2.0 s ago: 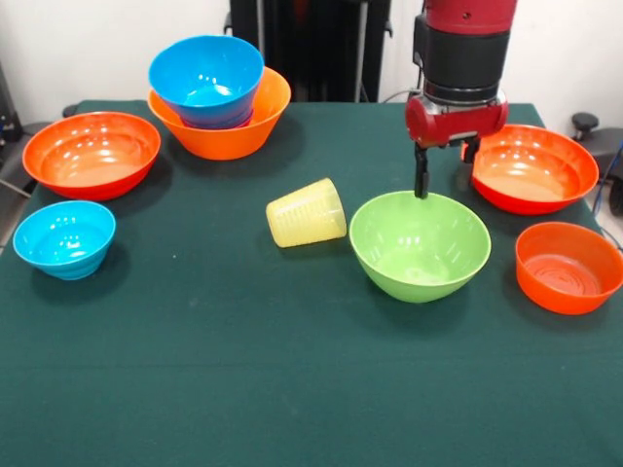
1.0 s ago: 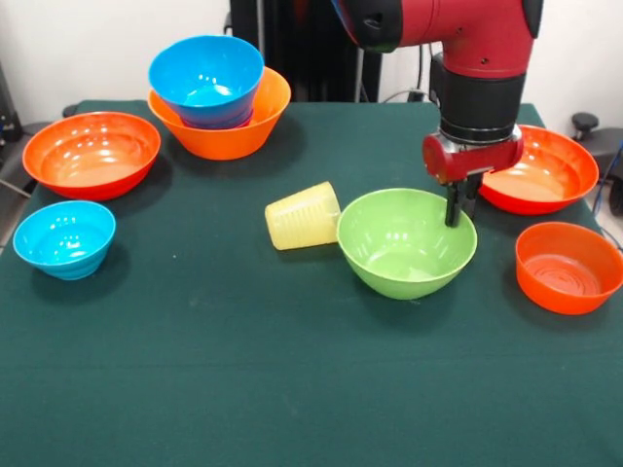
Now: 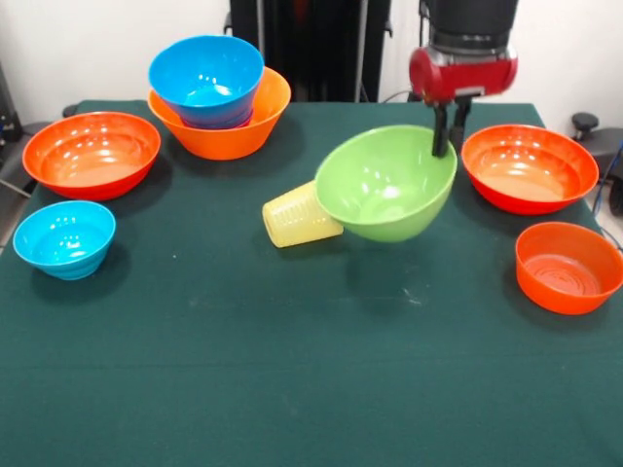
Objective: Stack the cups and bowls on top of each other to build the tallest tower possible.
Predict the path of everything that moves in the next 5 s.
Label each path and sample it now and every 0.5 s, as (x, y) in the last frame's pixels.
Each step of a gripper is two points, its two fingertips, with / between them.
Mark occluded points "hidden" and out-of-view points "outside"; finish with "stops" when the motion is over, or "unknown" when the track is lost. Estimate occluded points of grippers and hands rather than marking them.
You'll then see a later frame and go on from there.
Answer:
green bowl: (386, 184) (362, 129) (292, 64) (253, 37) (244, 35) (241, 44) (237, 50) (231, 52) stops
yellow cup: (303, 214) (307, 221) (311, 230) stops
deep blue bowl: (206, 83) (206, 83) (206, 83) (206, 83) (209, 84) (220, 84) stops
gripper: (451, 154)/(451, 154) (438, 99)/(438, 99) (361, 35)/(361, 35) (313, 7)/(313, 7) (299, 5)/(299, 5) (294, 4)/(293, 4) (306, 3)/(277, 9) outside/(284, 6) outside outside outside

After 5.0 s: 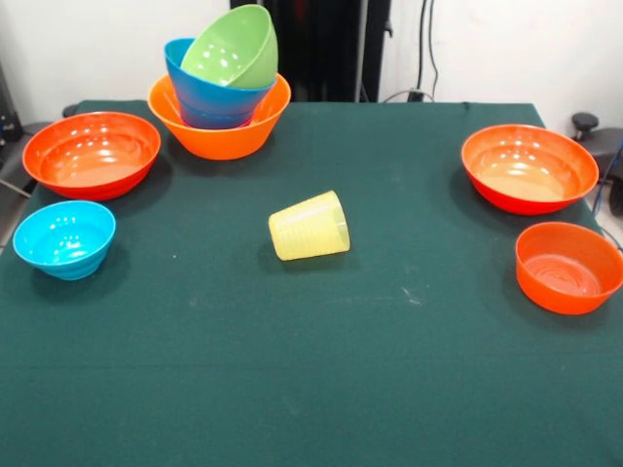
gripper: outside (354, 17)/(329, 28) (371, 43)/(347, 55) (344, 38)/(316, 48) (315, 14)/(283, 24) outside/(281, 7) (327, 6)/(297, 17) (289, 6)/(258, 16) (264, 3)/(233, 11) (289, 24)/(263, 33) (307, 33)/(285, 44)

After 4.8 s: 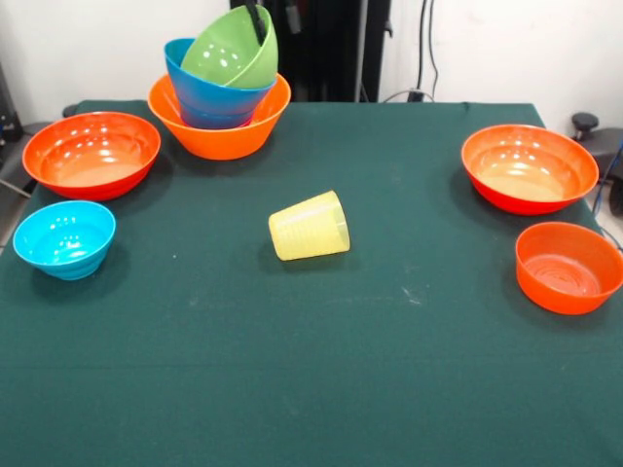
green bowl: (231, 52) (243, 55) (278, 68) (276, 69) (243, 57) (203, 29) (213, 21) (280, 108) (311, 156) (310, 165) (305, 169)
yellow cup: (310, 227) (310, 227) (310, 227) (310, 227) (310, 227) (310, 227) (310, 227) (310, 227) (330, 255) (325, 248) (310, 241)
deep blue bowl: (218, 85) (230, 84) (252, 93) (250, 95) (225, 93) (213, 95) (214, 95) (222, 89) (197, 84) (201, 85) (203, 88)
small red bowl: (217, 121) (221, 122) (231, 124) (229, 127) (218, 133) (212, 135) (211, 135) (214, 134) (209, 132) (210, 133) (213, 134)
large deep orange bowl: (220, 113) (220, 112) (223, 110) (221, 117) (212, 124) stops
shallow red-orange bowl: (92, 156) (92, 156) (92, 156) (92, 156) (82, 158) stops
gripper: (299, 30)/(276, 40) (317, 38)/(296, 49) (322, 56)/(321, 56) (318, 56)/(317, 56) (306, 53)/(306, 53) (250, 15)/(250, 15) outside outside outside outside outside

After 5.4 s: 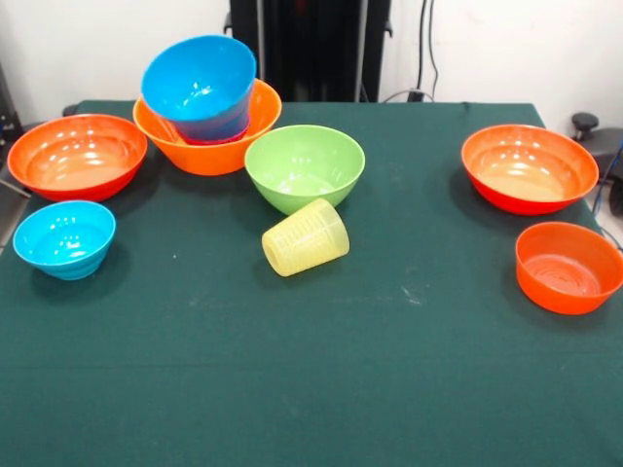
gripper: outside outside outside (513, 7)/(482, 20) (475, 70)/(445, 83) (438, 97)/(408, 110) (384, 103)/(353, 112) (350, 96)/(318, 100) (347, 98)/(316, 101) (360, 112)/(330, 116) (364, 121)/(334, 126)

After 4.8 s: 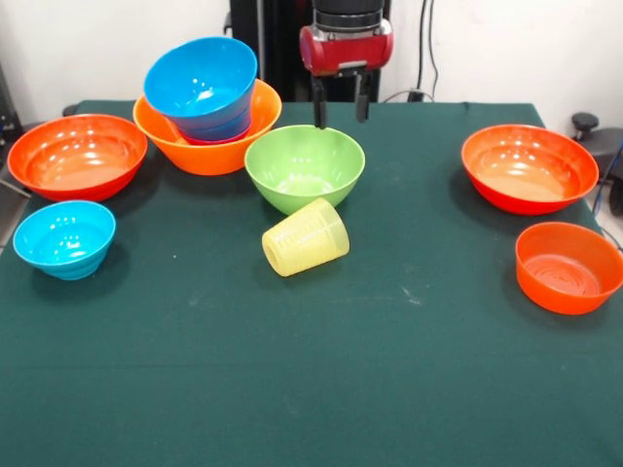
green bowl: (305, 169) (305, 169) (305, 169) (305, 169) (304, 169) (304, 169) (298, 172) (277, 157) (255, 130) (241, 70) (267, 60)
yellow cup: (306, 237) (306, 237) (306, 237) (306, 237) (306, 237) (306, 237) (307, 240) (307, 240) (306, 239) (301, 231) (298, 225)
gripper: (363, 121)/(333, 125) (372, 131)/(343, 136) (386, 152)/(358, 158) (382, 161)/(354, 167) (369, 164)/(341, 169) (370, 173)/(343, 178) (355, 177)/(351, 178) (345, 175)/(342, 176) (313, 117)/(313, 117) (310, 61)/(310, 61) (345, 51)/(345, 51)

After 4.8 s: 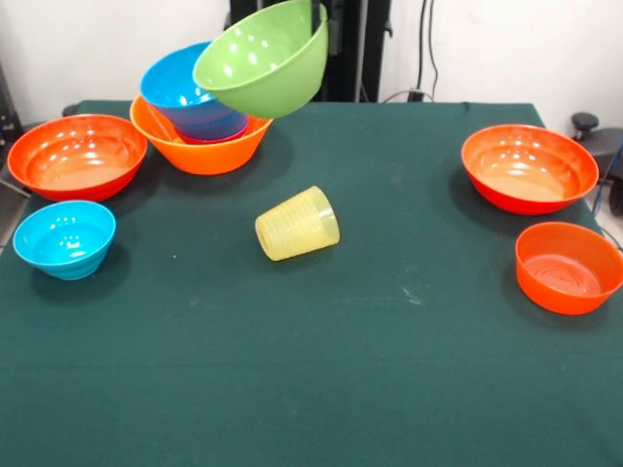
green bowl: (262, 59) (270, 60) (248, 53) (241, 48) (236, 49) (210, 52) (192, 55) (189, 58) (181, 40) (227, 56) (204, 70)
gripper: (333, 52)/(333, 52) (342, 49)/(342, 49) (316, 38)/(316, 38) (306, 32)/(306, 32) (300, 33)/(300, 33) (269, 37)/(269, 37) (250, 43)/(250, 43) (249, 46)/(249, 46) (236, 22)/(236, 22) (249, 4)/(217, 9) outside/(231, 4)

